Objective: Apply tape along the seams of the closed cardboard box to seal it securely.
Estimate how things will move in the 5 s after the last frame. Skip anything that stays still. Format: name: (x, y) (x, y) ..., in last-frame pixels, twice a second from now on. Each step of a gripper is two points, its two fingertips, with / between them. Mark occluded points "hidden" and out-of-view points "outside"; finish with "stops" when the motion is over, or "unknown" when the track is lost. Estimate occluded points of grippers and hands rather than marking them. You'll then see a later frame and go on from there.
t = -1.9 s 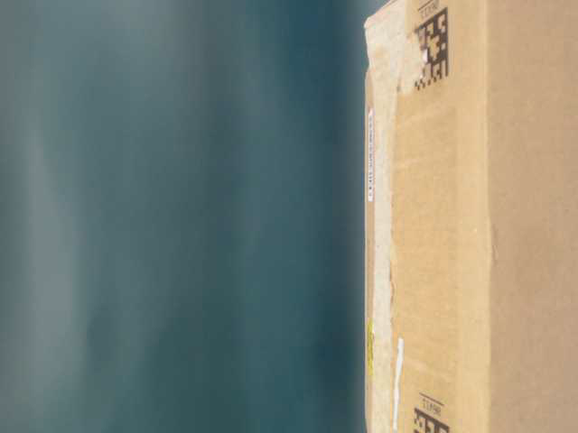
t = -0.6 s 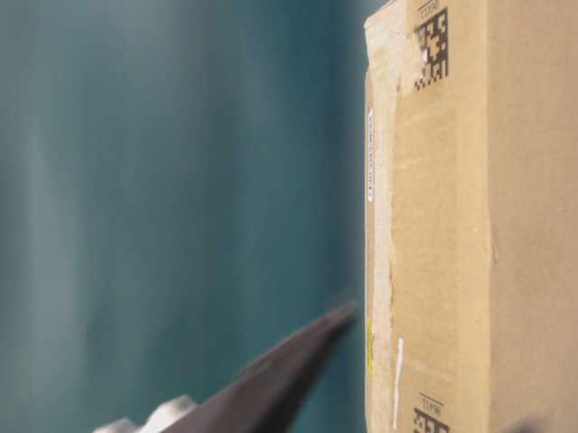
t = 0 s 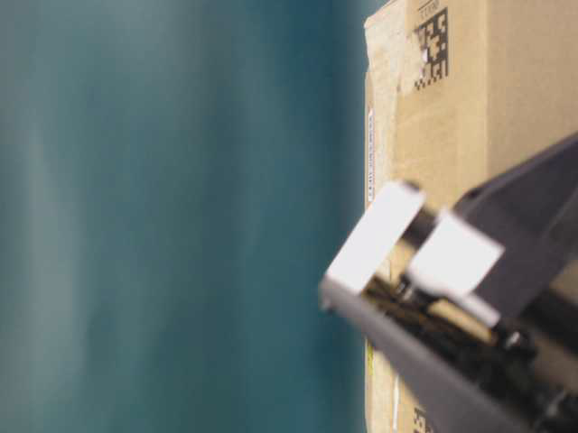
strip of tan tape: hidden hidden hidden hidden (366, 2) (338, 71) (312, 128) (327, 176) (353, 221) (368, 230) (372, 233)
left gripper: outside outside outside outside (372, 0)/(388, 1) (241, 94)/(256, 103) (219, 154)/(231, 164) (252, 203)/(262, 212) (295, 254)/(304, 263) (336, 279)/(345, 286) (346, 289)/(356, 298)

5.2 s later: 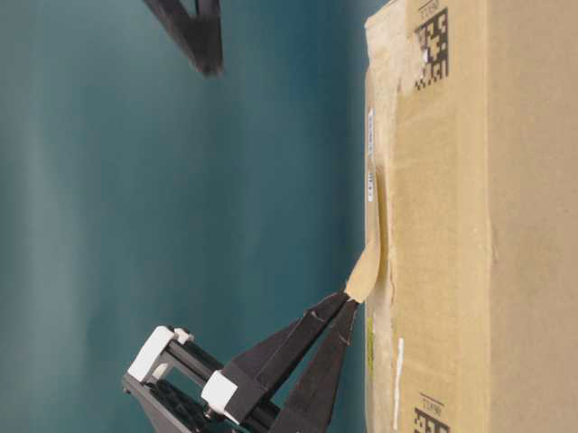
strip of tan tape: (372, 233) (373, 233) (375, 230) (383, 227) (390, 228) (397, 229) (396, 230) (396, 231) (392, 229) (386, 228) (386, 228)
left gripper: (346, 291)/(357, 301) (349, 296)/(361, 302) (358, 296)/(371, 296) (360, 294)/(373, 295) (359, 283)/(382, 298) (324, 244)/(394, 302) (328, 248)/(388, 307) (326, 256)/(384, 315) (283, 261)/(346, 312) (223, 255)/(260, 275) (264, 235)/(278, 242)
right gripper: (208, 75)/(219, 72) (247, 217)/(259, 213) (333, 248)/(345, 242) (380, 243)/(392, 238) (390, 242)/(401, 236) (395, 238)/(407, 232) (393, 239)/(405, 233) (392, 238)/(405, 232) (333, 221)/(346, 216) (235, 208)/(247, 204) (252, 231)/(264, 226)

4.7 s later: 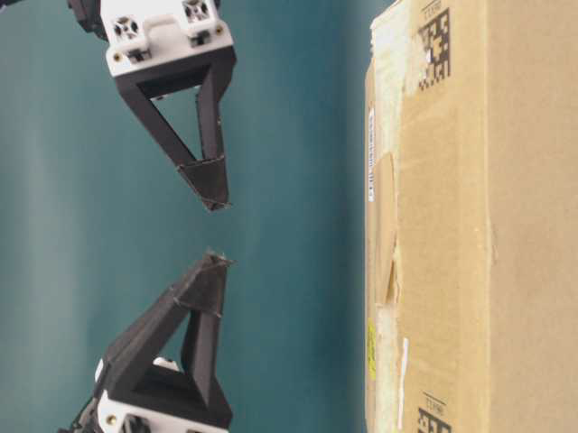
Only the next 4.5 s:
strip of tan tape: (386, 228) (386, 228) (397, 229) (408, 231) (407, 231) (402, 230) (406, 230) (412, 231) (397, 230) (391, 230)
left gripper: (212, 254)/(226, 261) (302, 221)/(316, 228) (348, 244)/(361, 250) (393, 267)/(406, 272) (402, 261)/(415, 266) (400, 247)/(414, 252) (406, 265)/(421, 270) (411, 294)/(426, 300) (292, 357)/(307, 363) outside
right gripper: (213, 211)/(226, 207) (281, 245)/(293, 240) (336, 228)/(347, 223) (390, 211)/(401, 206) (398, 220)/(409, 215) (392, 238)/(404, 232) (399, 210)/(411, 204) (409, 163)/(421, 157) (244, 99)/(257, 94) outside

